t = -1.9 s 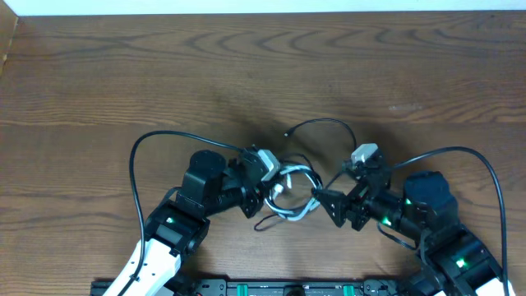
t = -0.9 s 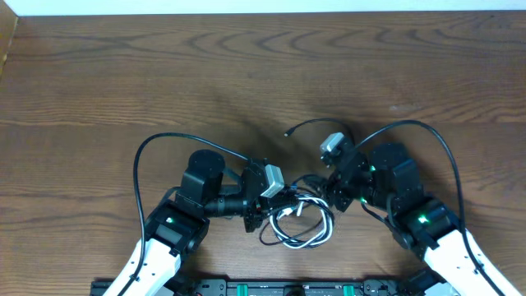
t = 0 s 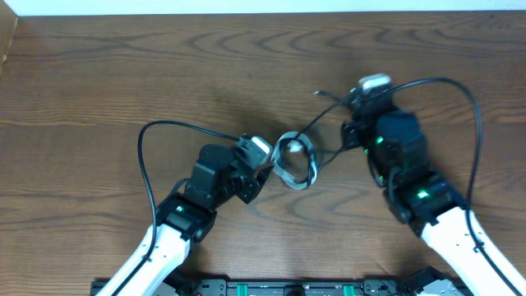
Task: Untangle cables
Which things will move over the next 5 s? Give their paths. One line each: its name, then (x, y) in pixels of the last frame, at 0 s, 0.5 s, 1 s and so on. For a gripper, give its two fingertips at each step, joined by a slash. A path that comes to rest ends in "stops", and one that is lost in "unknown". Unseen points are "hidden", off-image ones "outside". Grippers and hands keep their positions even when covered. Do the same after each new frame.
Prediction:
white cable: (295, 160) (354, 132) (353, 135) (355, 138) (358, 140) (359, 141) (360, 142) (360, 145) (355, 145) (343, 136) (337, 136)
black cable: (313, 143) (396, 107) (394, 110) (394, 112) (395, 114) (395, 115) (395, 115) (394, 117) (391, 118) (383, 115) (369, 126)
robot's left gripper: (251, 151)/(271, 167) (251, 139)/(285, 145) (287, 175)/(305, 153) (326, 170)/(330, 146) (347, 165)/(347, 141) (352, 163)/(351, 141) (352, 164)/(351, 140) (356, 164)/(354, 132) (352, 158)/(352, 145) (329, 160)/(329, 159) (307, 150)/(307, 150)
robot's right gripper: (356, 92)/(356, 92) (372, 106)/(372, 106) (373, 108)/(373, 108) (373, 114)/(373, 114) (369, 117)/(369, 117) (362, 120)/(362, 120) (358, 122)/(358, 122) (363, 124)/(363, 124) (361, 125)/(361, 125) (352, 132)/(370, 138) (357, 144)/(389, 155)

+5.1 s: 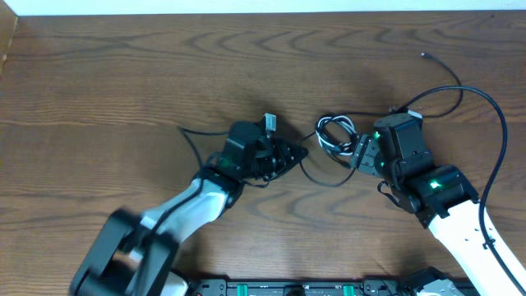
white cable: (336, 136) (317, 153) (310, 158) (313, 164) (326, 142) (306, 155) (281, 180) (273, 189) stops
black cable: (367, 127) (346, 150) (338, 157) (325, 160) (306, 153) (272, 158) (252, 170) (248, 176) stops
robot's left gripper: (305, 152)/(306, 152) (296, 161)/(297, 161) (293, 162)/(294, 162) (288, 162)/(289, 163) (248, 157)/(250, 157) (184, 172)/(185, 172) (170, 177)/(171, 176) (175, 182)/(203, 159) (152, 195)/(174, 164) (150, 166)/(172, 134) (221, 164)/(243, 137)
robot's right gripper: (357, 142)/(389, 153) (319, 138)/(349, 145) (287, 143)/(317, 149) (297, 149)/(301, 150) (312, 132)/(312, 132) (358, 126)/(358, 126) (383, 126)/(383, 126) (368, 138)/(368, 138) (369, 144)/(369, 144) (369, 145)/(369, 145) (365, 149)/(365, 149)

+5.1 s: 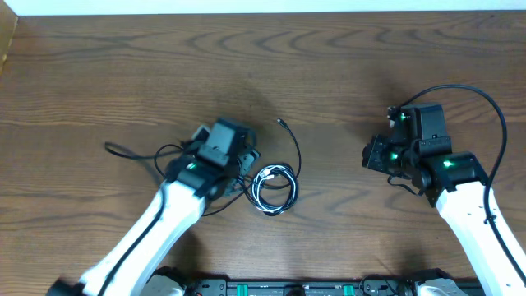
white cable: (273, 189) (277, 188) (279, 187) (279, 187) (279, 187) (278, 187) (276, 186) (269, 186) (256, 192) (255, 191) (290, 170)
black cable: (246, 178) (247, 178) (248, 178) (248, 178) (248, 177) (248, 176) (239, 175) (224, 173) (210, 169) (210, 169) (242, 165)
robot's left gripper: (231, 175)/(248, 152) (249, 191)/(256, 168) (243, 184)/(249, 166) (244, 182)/(250, 169) (241, 179)/(245, 171) (243, 175)/(244, 174) (232, 152)/(233, 151) (219, 133)/(220, 132) (213, 135)/(214, 134) (213, 135)/(214, 134) (214, 143)/(215, 142)
robot's right gripper: (365, 151)/(365, 151) (365, 154)/(365, 154) (365, 155)/(365, 155) (365, 155)/(365, 155) (365, 156)/(365, 156) (365, 156)/(365, 156) (351, 164)/(354, 165) (324, 171)/(331, 172) (274, 185)/(286, 182) (254, 206)/(275, 204) (285, 187)/(285, 187)

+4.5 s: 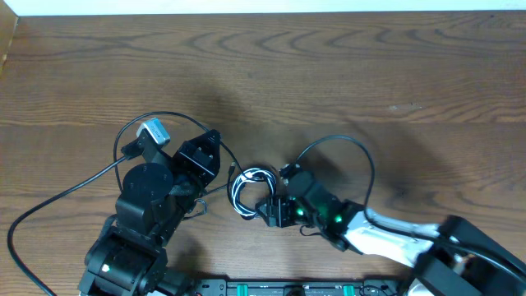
white cable: (252, 192) (288, 172) (318, 154) (313, 152) (313, 157) (311, 163) (310, 162) (299, 153) (265, 144) (230, 136) (244, 145)
black cable: (208, 169) (240, 165) (268, 163) (276, 174) (277, 177) (275, 179) (276, 180) (285, 182) (263, 180) (241, 177) (251, 180)
robot's left gripper: (213, 135)/(214, 134) (213, 143)/(214, 142) (240, 176)/(242, 176) (214, 172)/(243, 160) (245, 166)/(273, 158) (267, 179)/(296, 178) (284, 166)/(286, 165) (294, 165)/(296, 164) (268, 157)/(270, 155) (210, 152)/(211, 150) (241, 153)/(242, 153)
robot's right gripper: (256, 207)/(276, 204) (280, 190)/(280, 190) (331, 159)/(331, 159) (323, 156)/(323, 156) (320, 168)/(320, 168) (316, 174)/(316, 174) (311, 176)/(311, 176) (305, 178)/(305, 178) (304, 179)/(304, 178) (310, 205)/(307, 197) (301, 160)/(311, 152)

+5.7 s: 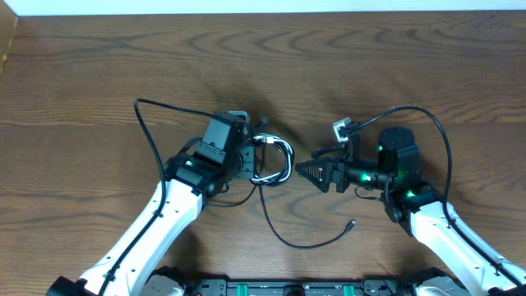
white cable: (270, 160) (287, 161) (300, 164) (301, 173) (300, 168) (299, 165) (301, 171) (305, 173) (307, 173) (309, 174) (303, 178)
black cable: (270, 185) (279, 185) (287, 187) (289, 193) (287, 190) (285, 188) (286, 193) (288, 193) (293, 193) (298, 193) (293, 195)
robot's left gripper: (244, 155)/(245, 155) (268, 160)/(269, 160) (289, 175)/(290, 176) (278, 181)/(279, 182) (261, 150)/(271, 153) (241, 146)/(279, 151) (265, 154)/(279, 156) (266, 142)/(278, 144) (261, 144)/(293, 148) (271, 159)/(301, 163) (228, 152)/(259, 151)
robot's right gripper: (297, 166)/(311, 156) (299, 164)/(299, 164) (307, 160)/(307, 160) (306, 165)/(306, 165) (309, 166)/(309, 166) (310, 164)/(311, 164) (313, 170)/(313, 170) (315, 173)/(315, 173) (315, 176)/(315, 176) (315, 178)/(315, 178) (311, 186)/(311, 186)

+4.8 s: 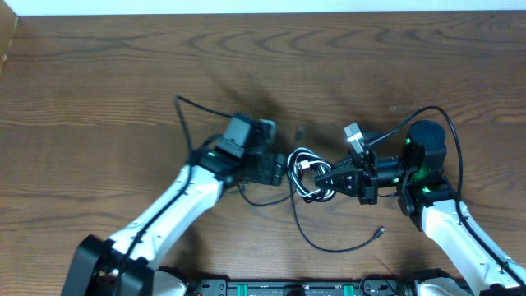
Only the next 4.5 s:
white cable: (311, 174) (293, 183) (275, 191) (272, 195) (273, 201) (273, 203) (272, 208) (267, 197) (262, 187) (270, 165)
black cable: (301, 192) (283, 200) (264, 207) (261, 209) (261, 215) (261, 217) (264, 228) (265, 219) (267, 210) (270, 196)
robot's left gripper: (255, 164)/(284, 168) (211, 142)/(243, 139) (224, 143)/(254, 152) (220, 154)/(253, 174) (225, 151)/(257, 174) (243, 157)/(270, 180) (225, 168)/(259, 183) (194, 167)/(234, 171) (206, 171)/(228, 171) (211, 166)/(231, 161)
robot's right gripper: (316, 181)/(316, 180) (296, 187)/(296, 187) (287, 207)/(287, 207) (289, 208)/(288, 207) (290, 213)/(290, 213) (290, 213)/(290, 213) (290, 212)/(290, 212) (285, 199)/(285, 199) (282, 184)/(282, 184) (283, 154)/(283, 154)

